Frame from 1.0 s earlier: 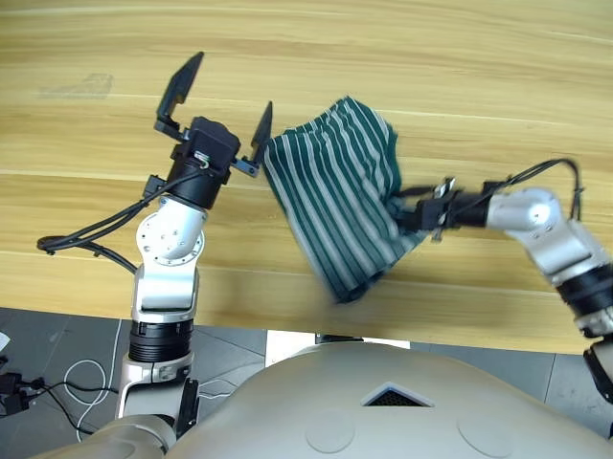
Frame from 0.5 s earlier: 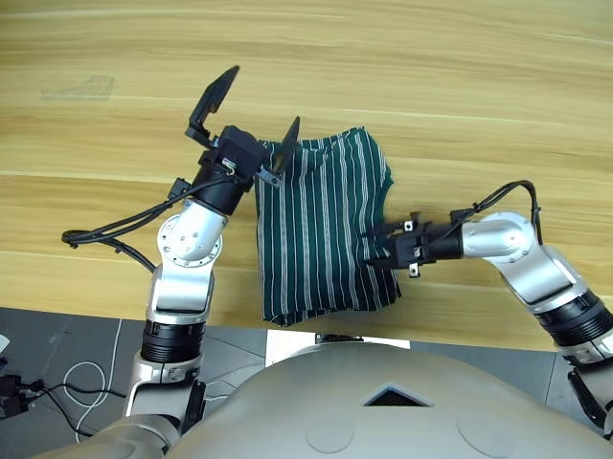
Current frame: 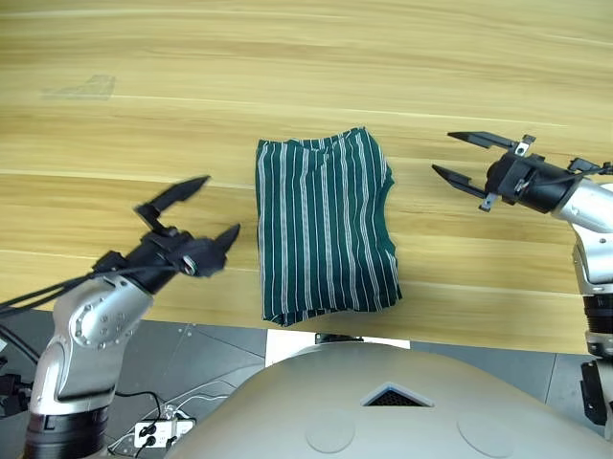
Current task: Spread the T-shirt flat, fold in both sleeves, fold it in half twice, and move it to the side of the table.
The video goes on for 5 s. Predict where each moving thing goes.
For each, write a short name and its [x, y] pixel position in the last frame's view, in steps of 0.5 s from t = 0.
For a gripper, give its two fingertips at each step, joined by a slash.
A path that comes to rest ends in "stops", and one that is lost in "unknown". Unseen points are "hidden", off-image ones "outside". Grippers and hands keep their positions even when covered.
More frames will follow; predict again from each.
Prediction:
green striped T-shirt: [327, 228] [327, 228] [327, 228] [327, 228] [327, 228] [324, 227] [313, 211] [321, 258] [322, 245] [309, 231] [300, 223]
left gripper: [210, 176]/[239, 224] [263, 256]/[253, 266] [277, 276]/[265, 291] [283, 274]/[271, 296] [279, 287]/[274, 296] [283, 292]/[280, 296] [241, 273]/[239, 279] [250, 324]/[248, 333] [250, 253]/[248, 261] [236, 217]/[237, 229] [163, 147]/[198, 162]
right gripper: [447, 134]/[432, 165] [425, 226]/[424, 247] [401, 272]/[403, 292] [392, 272]/[396, 292] [387, 281]/[391, 288] [382, 267]/[385, 273] [396, 217]/[399, 225] [413, 252]/[417, 260] [396, 203]/[396, 210] [382, 172]/[377, 184] [374, 149]/[357, 178]

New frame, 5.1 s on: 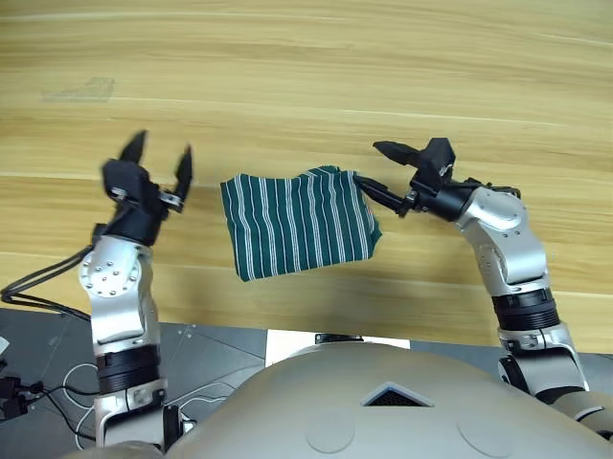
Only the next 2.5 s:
green striped T-shirt: [299, 222] [299, 218] [498, 138] [529, 150] [560, 163] [578, 170]
left gripper: [146, 130]/[189, 145] [33, 60]/[94, 59] [71, 77]/[130, 82] [112, 73]/[167, 77] [153, 69]/[203, 73] [178, 66]/[225, 70]
right gripper: [373, 144]/[353, 177] [271, 184]/[276, 223] [494, 120]/[487, 137] [498, 93]/[475, 105] [502, 65]/[464, 73] [505, 48]/[457, 54]

